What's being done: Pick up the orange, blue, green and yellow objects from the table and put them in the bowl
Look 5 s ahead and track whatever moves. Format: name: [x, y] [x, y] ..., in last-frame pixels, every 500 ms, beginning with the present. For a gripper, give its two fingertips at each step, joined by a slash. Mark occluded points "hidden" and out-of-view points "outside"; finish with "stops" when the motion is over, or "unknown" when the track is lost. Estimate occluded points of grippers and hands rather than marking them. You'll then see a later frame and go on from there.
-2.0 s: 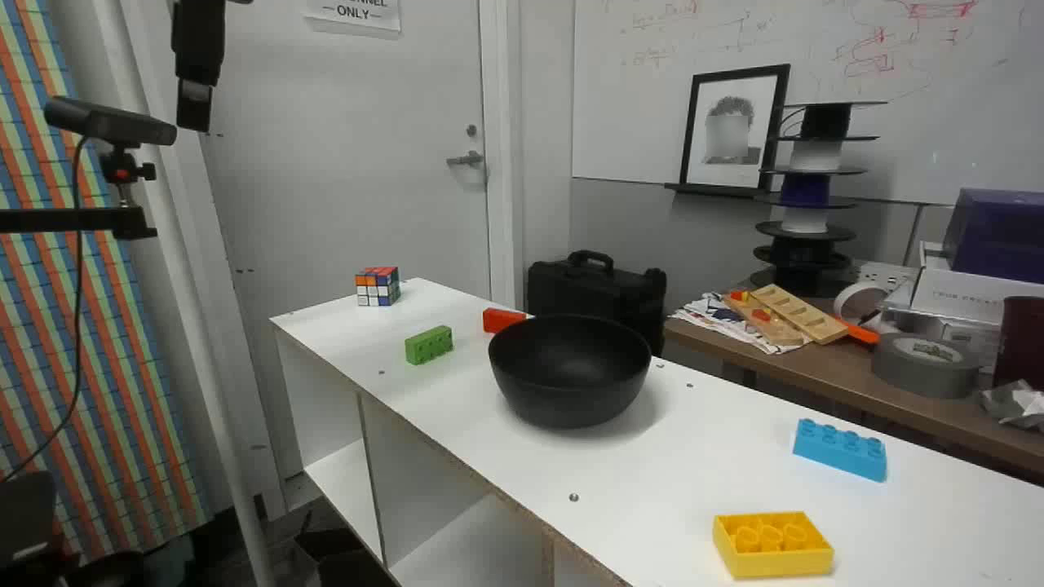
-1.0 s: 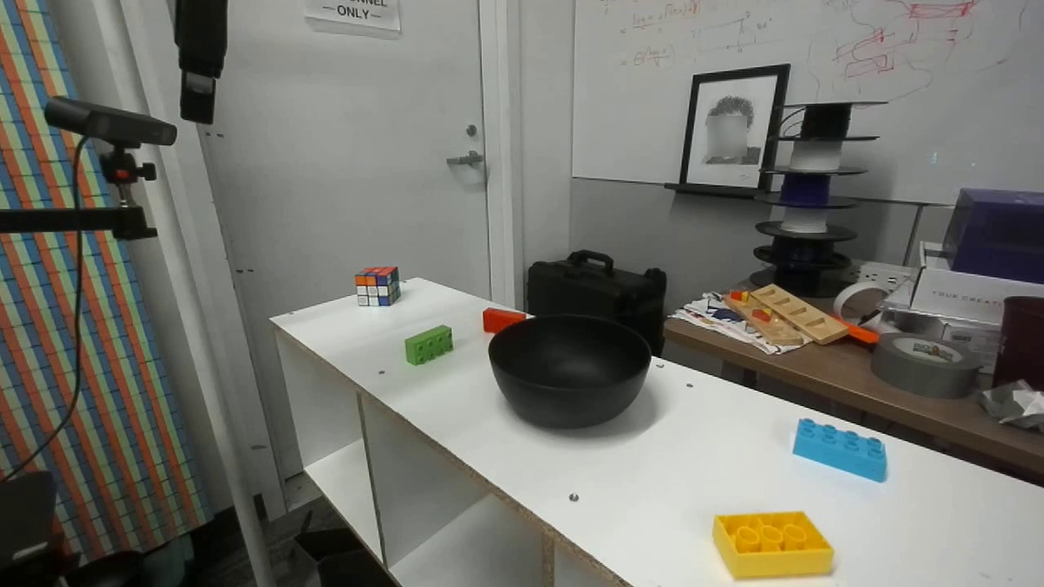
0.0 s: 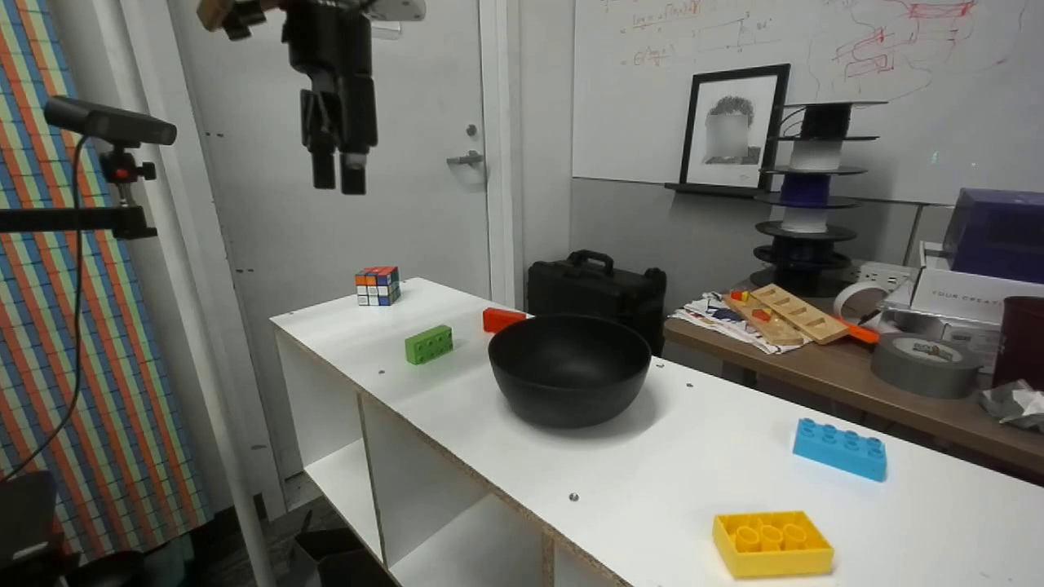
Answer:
green toy brick: [429, 344] [429, 344] [429, 344] [428, 342] [426, 334] [450, 285] [548, 258] [573, 357] [578, 382] stops
gripper: [355, 193]/[327, 189] [411, 290]/[376, 278] [429, 339]/[395, 321] [444, 342]/[421, 330] [440, 327]/[430, 323] [462, 276]/[452, 272] [565, 250]/[554, 244] [594, 348]/[582, 338] [560, 294]/[534, 277] [472, 236]/[464, 213] [488, 297]/[497, 268]

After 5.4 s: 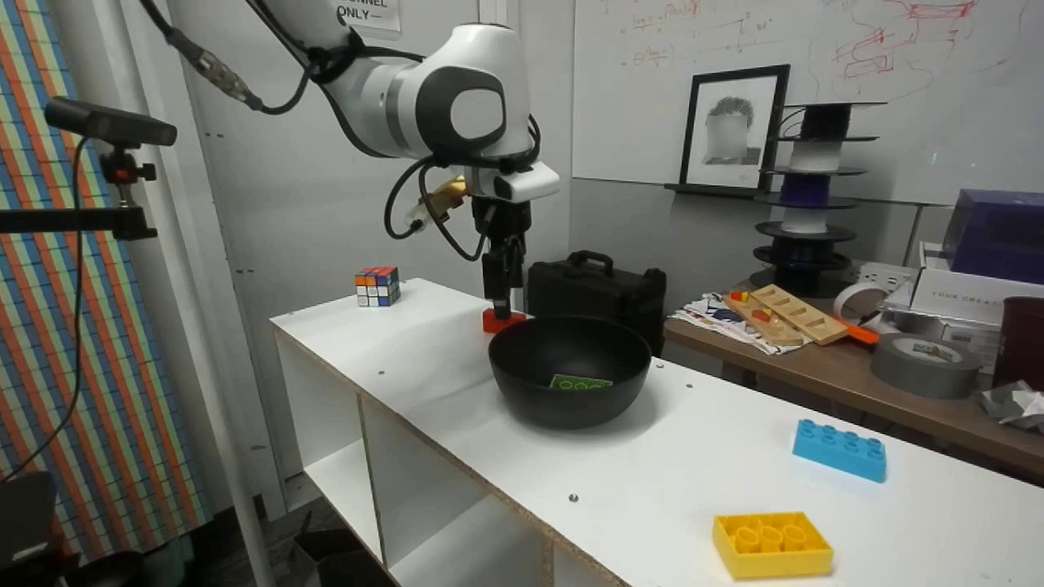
orange toy brick: [504, 321] [502, 324] [490, 295] [501, 272] [551, 292] [567, 359] [569, 374] stops
gripper: [504, 317]/[515, 288] [504, 338]/[511, 324] [497, 315]/[500, 307] [495, 279]/[501, 271] [565, 309]/[572, 297] [539, 310]/[557, 279] [561, 316]/[575, 274] [615, 386]/[615, 324] [701, 511]/[685, 418] outside/[810, 498] outside/[788, 490]

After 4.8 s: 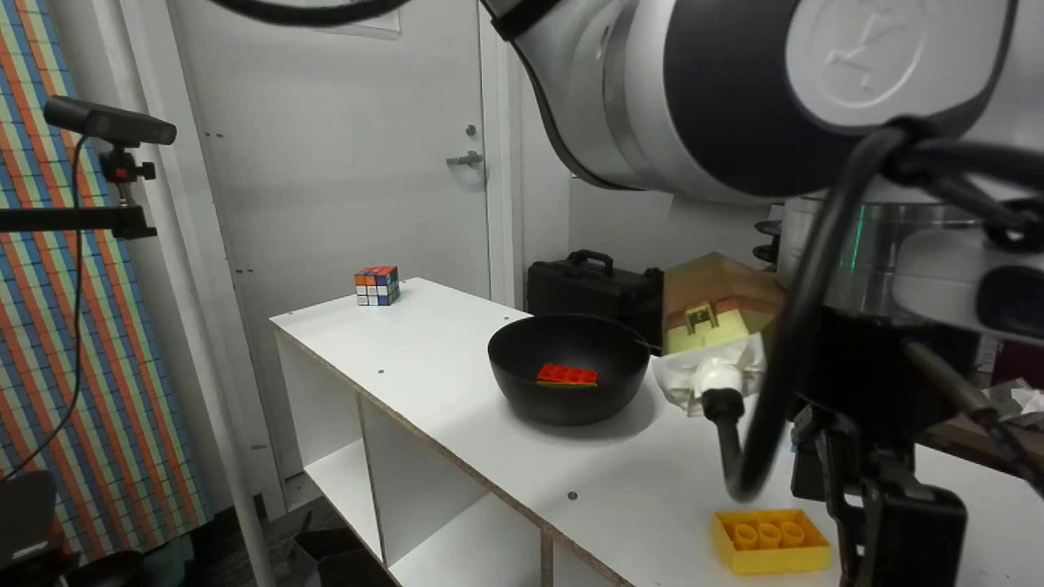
yellow toy brick: [772, 543] [765, 535] [742, 515] [651, 366] [610, 343] [581, 352] [552, 361] [546, 363] stops
gripper: outside/[809, 505] [780, 566]/[748, 481] [741, 550]/[728, 513] [651, 406]/[645, 382] [550, 240]/[547, 230] [536, 305]/[534, 292] [549, 305]/[541, 285] [463, 225]/[457, 206] [595, 217]/[594, 186] [775, 337]/[783, 272] [819, 407]/[829, 339]

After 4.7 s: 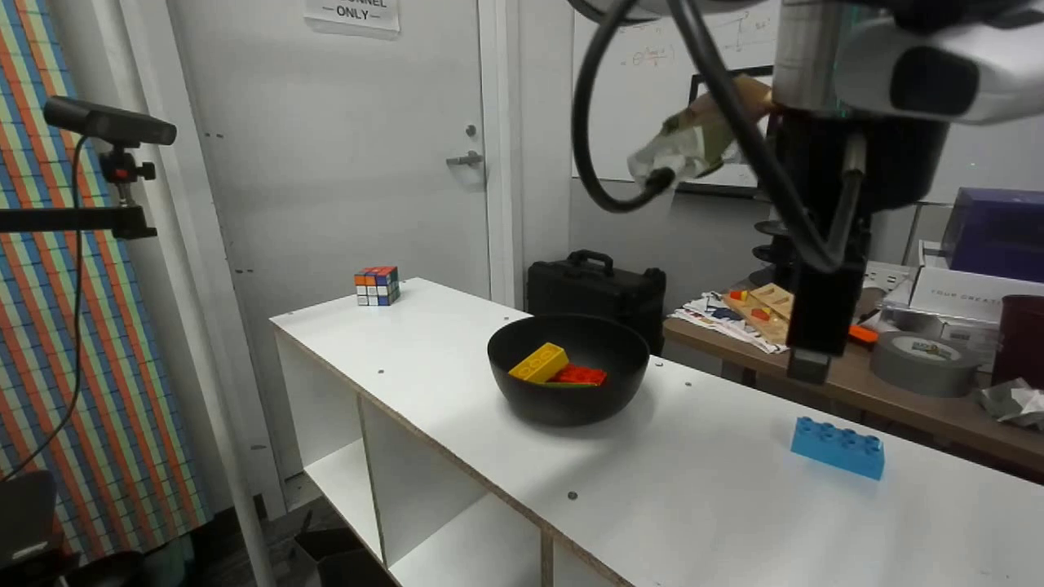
blue toy brick: [838, 448] [838, 448] [838, 448] [838, 448] [830, 440] [750, 366] [595, 296] [470, 316] [474, 332] [481, 340] [491, 319]
gripper: [807, 379]/[817, 309] [808, 403]/[818, 338] [791, 440]/[796, 379] [821, 483]/[820, 417] [803, 466]/[801, 436] [732, 374]/[730, 356] [571, 302]/[571, 290] [444, 327]/[449, 315] [439, 355]/[447, 335] [446, 362]/[457, 337] [450, 348]/[460, 323]

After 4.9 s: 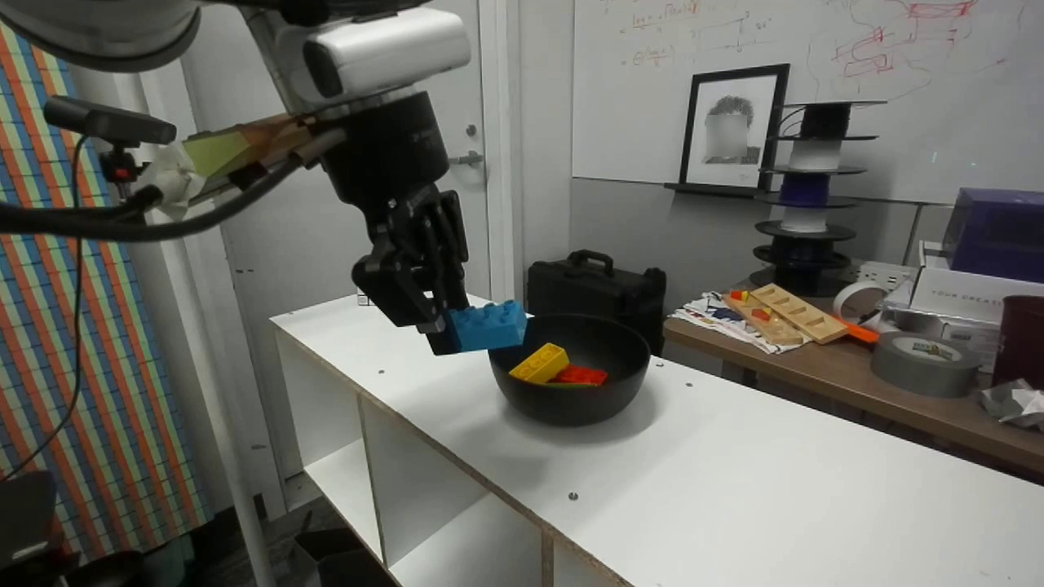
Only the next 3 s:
blue toy brick: [485, 328] [533, 265] [553, 273] [570, 286] [587, 302] [595, 340] [604, 378]
gripper: [450, 349]/[460, 324] [493, 298]/[501, 275] [608, 200]/[609, 185] [574, 257]/[578, 245] [553, 307]/[560, 294] [546, 263]/[553, 239] [447, 151]/[445, 145]

